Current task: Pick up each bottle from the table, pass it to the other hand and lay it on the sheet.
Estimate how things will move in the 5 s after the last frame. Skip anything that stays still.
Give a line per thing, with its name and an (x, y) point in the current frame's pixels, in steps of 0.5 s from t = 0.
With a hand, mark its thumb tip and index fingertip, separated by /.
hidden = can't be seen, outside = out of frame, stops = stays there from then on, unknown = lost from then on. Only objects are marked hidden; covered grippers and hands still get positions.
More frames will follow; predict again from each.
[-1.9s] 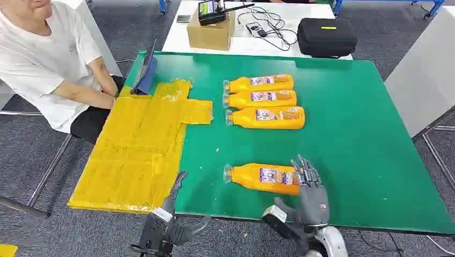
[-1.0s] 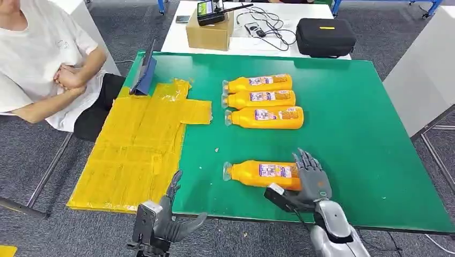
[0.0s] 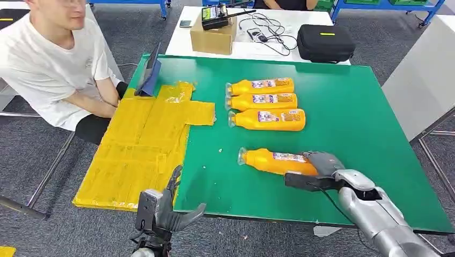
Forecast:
orange detergent bottle: (282, 163) (266, 152) (231, 159) (192, 187) (179, 192) (179, 188) (180, 172) (177, 153) (172, 145) stops
orange detergent bottle: (269, 119) (269, 118) (269, 117) (269, 117) (269, 117) (269, 117) (268, 117) (267, 116) (267, 116) (268, 117) (270, 130)
left robot hand: (205, 204)/(181, 165) (215, 217)/(199, 167) (218, 225)/(201, 171) (212, 218)/(191, 163) (206, 209)/(189, 163) (203, 208)/(192, 167) (196, 192)/(185, 154) (186, 170)/(175, 139) (178, 160)/(171, 132) (173, 160)/(171, 129) (175, 163)/(175, 127)
right robot hand: (296, 175)/(304, 153) (272, 174)/(285, 145) (234, 187)/(246, 152) (206, 215)/(204, 173) (197, 226)/(195, 175) (194, 228)/(199, 173) (208, 228)/(216, 170) (226, 223)/(231, 166) (234, 216)/(231, 164) (234, 210)/(228, 160) (233, 208)/(226, 160)
human hand on the left: outside outside outside outside outside outside outside outside outside (157, 63)/(165, 68) (253, 118)/(269, 125)

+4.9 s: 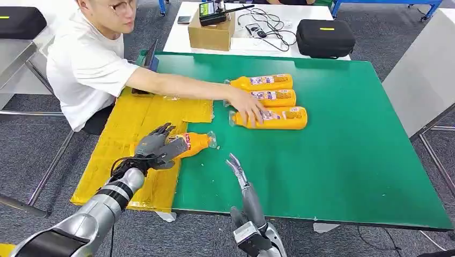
orange detergent bottle: (171, 146) (172, 146) (171, 146) (157, 144) (145, 116) (143, 101) stops
orange detergent bottle: (269, 118) (272, 176) (272, 177) (272, 175) (273, 175) (271, 175) (269, 164) (266, 154) (250, 158) (306, 140) (239, 160)
left robot hand: (174, 163)/(174, 127) (177, 164)/(178, 127) (186, 143)/(163, 99) (179, 137)/(151, 90) (154, 156)/(112, 109) (146, 168)/(99, 119) (152, 168)/(105, 118) (160, 166)/(118, 117) (168, 167)/(133, 126) (197, 190)/(173, 154) (218, 207)/(194, 167)
right robot hand: (232, 208)/(227, 160) (233, 206)/(225, 160) (230, 209)/(223, 163) (228, 210)/(221, 164) (257, 207)/(258, 165) (273, 198)/(278, 158) (274, 179)/(280, 146) (276, 167)/(280, 143) (263, 178)/(264, 151) (283, 159)/(318, 151) (231, 186)/(256, 160)
human hand on the left: (253, 107)/(269, 114) (253, 162)/(269, 172) (195, 60)/(206, 62) (132, 113)/(141, 121) (117, 102)/(123, 108) (111, 95)/(115, 102) (111, 105)/(114, 112) outside outside outside outside

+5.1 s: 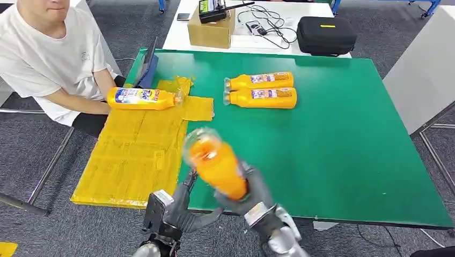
orange detergent bottle: (218, 167) (200, 180) (184, 190) (204, 188) (225, 181) (219, 176) (211, 173) (214, 173) (206, 178) (199, 181) (196, 182)
left robot hand: (221, 210)/(197, 169) (219, 215)/(197, 169) (217, 219)/(198, 168) (210, 221)/(196, 173) (205, 225)/(196, 176) (207, 212)/(194, 166) (210, 201)/(194, 156) (213, 207)/(199, 156) (214, 208)/(195, 164) (212, 207)/(194, 168) (207, 202)/(197, 167)
right robot hand: (216, 195)/(237, 162) (202, 206)/(213, 166) (190, 216)/(193, 170) (211, 211)/(212, 170) (231, 205)/(234, 168) (222, 205)/(232, 169) (208, 207)/(226, 175) (206, 209)/(227, 181) (203, 210)/(220, 181) (200, 211)/(215, 181) (198, 212)/(212, 180)

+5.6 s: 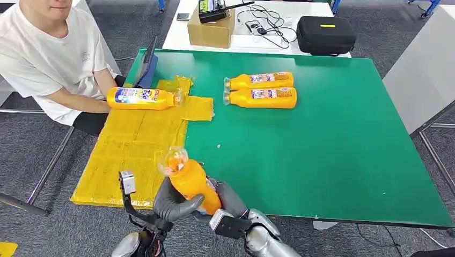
orange detergent bottle: (193, 182) (196, 180) (187, 171) (167, 144) (152, 134) (148, 138) (147, 144) (147, 146) (147, 146) (147, 146) (142, 134)
orange detergent bottle: (262, 98) (262, 98) (262, 98) (262, 98) (263, 99) (265, 148) (266, 172) (266, 176) stops
left robot hand: (202, 197)/(201, 165) (209, 190)/(206, 173) (192, 185)/(193, 150) (177, 159)/(171, 128) (163, 148)/(158, 118) (156, 151)/(155, 122) (152, 159)/(157, 126) (156, 157)/(156, 124) (160, 148)/(154, 114) (161, 143)/(143, 103) (148, 161)/(111, 120)
right robot hand: (196, 213)/(208, 178) (191, 217)/(211, 175) (196, 212)/(207, 170) (192, 228)/(178, 186) (197, 228)/(178, 184) (191, 219)/(176, 182) (187, 216)/(174, 181) (186, 215)/(173, 182) (187, 216)/(174, 183) (195, 222)/(187, 178) (224, 219)/(232, 172)
human hand on the left: outside outside outside (112, 37)/(117, 43) (222, 77)/(233, 83) (250, 131)/(261, 140) (251, 125)/(264, 138) (136, 69)/(144, 77) (92, 72)/(97, 78) (100, 111)/(98, 122) (105, 120)/(107, 135)

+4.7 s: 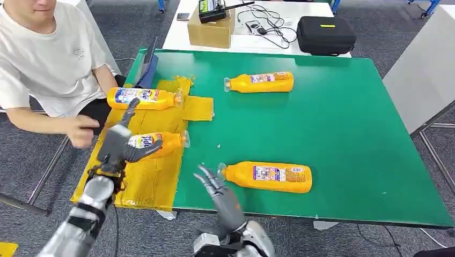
orange detergent bottle: (147, 146) (139, 127) (138, 117) stops
orange detergent bottle: (267, 176) (267, 176) (267, 175) (265, 170) (261, 160) (259, 153) (252, 152) (227, 159) (202, 170) (183, 184) (174, 187)
left robot hand: (161, 142)/(137, 99) (139, 173)/(93, 133) (149, 182)/(106, 135) (160, 178)/(122, 128) (167, 175)/(132, 124) (172, 172)/(139, 122) (180, 176)/(150, 126) (198, 196)/(176, 150) (206, 206)/(189, 161) (198, 201)/(181, 152) (194, 196)/(177, 155)
right robot hand: (200, 226)/(195, 174) (240, 215)/(257, 170) (274, 203)/(285, 163) (273, 184)/(286, 147) (270, 171)/(280, 142) (271, 164)/(278, 144) (269, 167)/(274, 146) (245, 179)/(248, 151) (222, 193)/(221, 159) (203, 206)/(196, 170) (195, 212)/(183, 170)
human hand on the left: (98, 124)/(92, 138) (109, 118)/(117, 132) (109, 105)/(113, 115) (108, 103)/(109, 111) outside outside outside outside outside outside outside

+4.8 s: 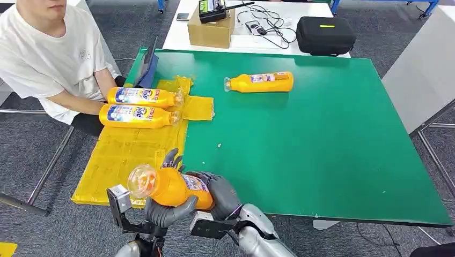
orange detergent bottle: (175, 188) (172, 185) (178, 181) (166, 146) (145, 134) (135, 133) (142, 146) (144, 149) stops
orange detergent bottle: (260, 82) (260, 82) (260, 82) (260, 82) (260, 82) (260, 82) (260, 88) (263, 129) (261, 158) (260, 168) (260, 168)
left robot hand: (196, 197)/(176, 149) (191, 194)/(178, 164) (198, 191)/(188, 164) (174, 159)/(169, 130) (156, 148)/(154, 118) (147, 148)/(147, 118) (153, 161)/(155, 131) (167, 157)/(162, 125) (170, 138)/(161, 114) (164, 118)/(151, 85) (155, 110)/(131, 66)
right robot hand: (196, 212)/(186, 173) (192, 212)/(178, 165) (186, 214)/(186, 163) (193, 212)/(175, 173) (187, 210)/(174, 169) (185, 207)/(175, 166) (187, 204)/(178, 164) (188, 205)/(179, 165) (191, 206)/(182, 166) (191, 209)/(181, 169) (190, 213)/(180, 172)
human hand on the left: outside outside outside outside outside outside (186, 64)/(199, 62) (241, 115)/(256, 119) (245, 111)/(260, 115) (158, 99)/(166, 105) (97, 132)/(107, 141)

